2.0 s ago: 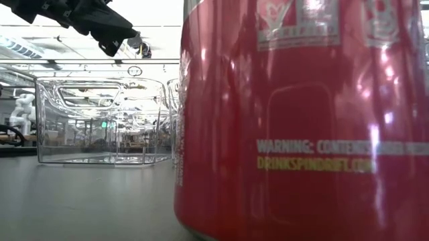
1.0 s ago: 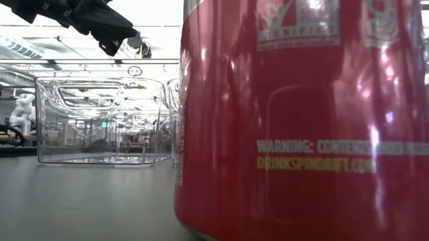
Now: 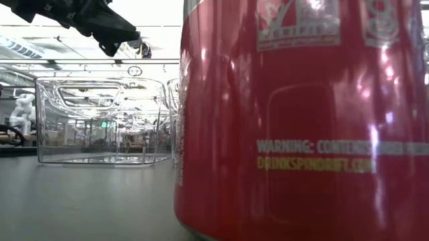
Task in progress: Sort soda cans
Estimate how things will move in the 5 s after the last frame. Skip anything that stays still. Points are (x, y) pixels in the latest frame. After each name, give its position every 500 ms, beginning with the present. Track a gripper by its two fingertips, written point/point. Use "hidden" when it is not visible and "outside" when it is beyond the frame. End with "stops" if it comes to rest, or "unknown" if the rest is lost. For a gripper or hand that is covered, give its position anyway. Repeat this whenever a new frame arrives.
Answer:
robot's left gripper: (139, 35)/(135, 29) (139, 35)/(135, 29) (139, 35)/(135, 29) (139, 35)/(135, 29) (139, 35)/(135, 29) (139, 35)/(135, 29) (139, 35)/(135, 29) (139, 35)/(135, 29) (139, 35)/(135, 29) (139, 34)/(137, 26) (146, 3)/outside
robot's right gripper: (332, 108)/(342, 106) (333, 110)/(344, 109) (332, 110)/(344, 109) (334, 110)/(348, 109) (331, 91)/(349, 95) (330, 57)/(351, 71) (330, 53)/(351, 68) (330, 52)/(351, 67) (328, 54)/(350, 68) (329, 54)/(349, 68) (335, 53)/(351, 68)

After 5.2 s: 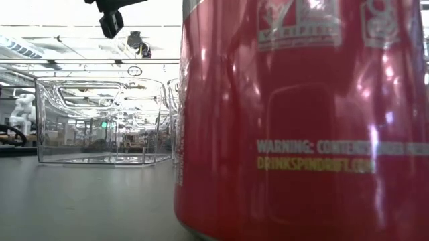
robot's left gripper: outside outside outside outside outside outside outside outside outside (241, 47)/outside (238, 78)/(243, 29)
robot's right gripper: (341, 37)/(351, 58) outside/(358, 35) outside/(365, 31) outside/(369, 32) outside/(373, 29) outside/(372, 29) outside/(371, 29) outside/(370, 29) outside/(370, 28) outside/(374, 29) outside/(382, 25)

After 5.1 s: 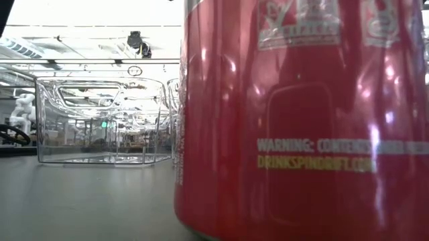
robot's left gripper: (239, 78)/(245, 31) (238, 78)/(247, 33) (240, 78)/(249, 40) (236, 38)/outside (224, 15)/outside (224, 25)/outside (239, 8)/outside (237, 71)/(243, 59) (241, 107)/(248, 101) (242, 112)/(251, 107) (238, 114)/(250, 107)
robot's right gripper: outside/(382, 25) outside/(382, 25) outside/(381, 25) outside/(382, 26) outside/(382, 26) outside/(380, 27) outside/(367, 28) stops

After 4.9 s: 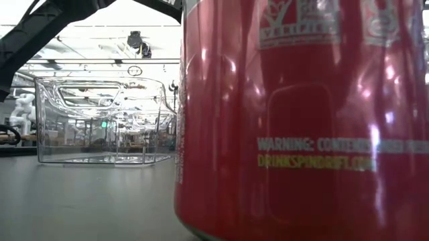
red and white Spindrift can: (303, 114) (303, 114) (303, 114) (303, 114) (303, 114) (303, 114) (303, 114) (295, 113) (281, 111) (276, 109) (228, 78)
robot's left gripper: (239, 114)/(250, 107) (231, 83)/(244, 72) (217, 24)/outside outside outside outside outside (215, 50)/outside (229, 79)/outside (238, 74)/outside (217, 53)/outside
robot's right gripper: outside/(367, 29) outside/(367, 29) outside/(366, 30) outside/(365, 31) outside/(374, 32) stops

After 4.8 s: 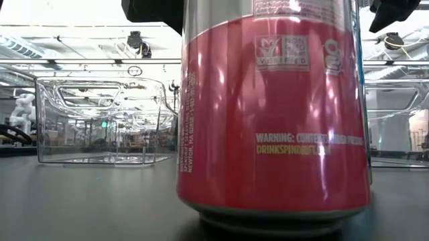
red and white Spindrift can: (273, 108) (183, 41) (183, 15) (182, 33) (169, 79) (160, 120) (165, 124) stops
robot's left gripper: (237, 72)/outside (182, 3)/outside outside (189, 34)/(182, 23) (171, 86)/(166, 78) (166, 115)/(163, 111) (172, 115)/(171, 112) (172, 115)/(171, 112) (170, 114)/(169, 111) (163, 88)/(168, 80) (155, 36)/(162, 3)
robot's right gripper: outside/(374, 31) outside/(373, 31) outside/(368, 26) outside/(345, 7) outside/(342, 4) stops

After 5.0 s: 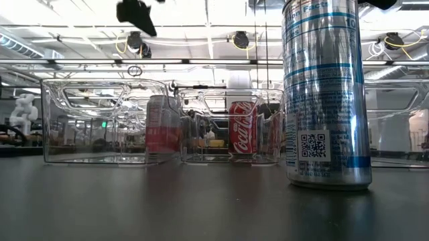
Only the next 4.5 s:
slim silver and blue can: (325, 92) (325, 92) (325, 92) (325, 92) (322, 92) (316, 84) (322, 60) (343, 31) (342, 77) (325, 111)
robot's left gripper: (155, 36)/(162, 3) (155, 12)/outside (179, 26)/outside (171, 46)/outside (168, 50)/outside stops
robot's right gripper: outside/(342, 3) outside/(340, 6) outside/(325, 26) outside/(304, 40) (324, 21)/(293, 73) (296, 50)/(283, 77) outside/(280, 4) (327, 2)/(327, 14) (327, 64)/(336, 73) (297, 96)/(310, 98)

